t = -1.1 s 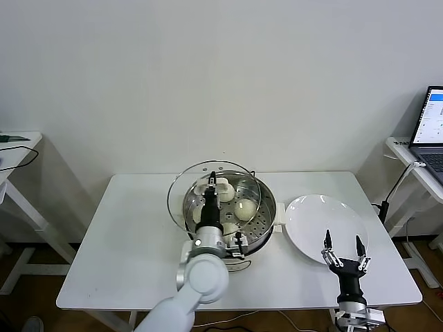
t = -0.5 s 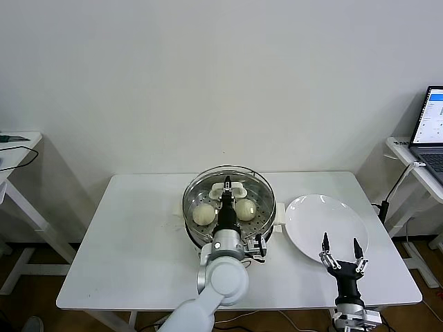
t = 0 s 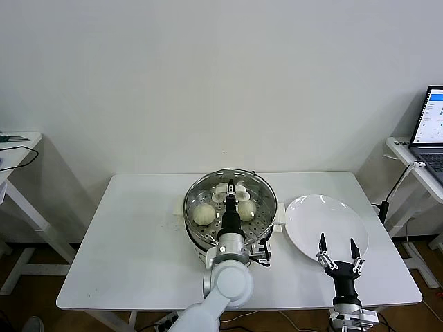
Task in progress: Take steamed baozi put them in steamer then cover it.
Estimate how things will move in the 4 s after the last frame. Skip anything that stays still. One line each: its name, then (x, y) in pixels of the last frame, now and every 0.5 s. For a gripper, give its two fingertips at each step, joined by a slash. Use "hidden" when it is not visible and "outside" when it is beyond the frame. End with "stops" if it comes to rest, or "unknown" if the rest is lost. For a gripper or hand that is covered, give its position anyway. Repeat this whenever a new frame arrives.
robot's left gripper: (231, 178)/(231, 181) (231, 180)/(231, 183) (232, 180)/(232, 183) (229, 181)/(229, 184) (230, 181)/(230, 193) (208, 180)/(215, 200) (142, 191)/(170, 207) (116, 213)/(149, 221) (114, 217)/(147, 224)
robot's right gripper: (353, 240)/(325, 235) (352, 240)/(323, 235) (349, 239)/(321, 235) (347, 238)/(319, 234) (347, 238)/(319, 234) (346, 238)/(318, 235) (344, 232)/(315, 230) (342, 222)/(312, 222) (340, 222)/(309, 222)

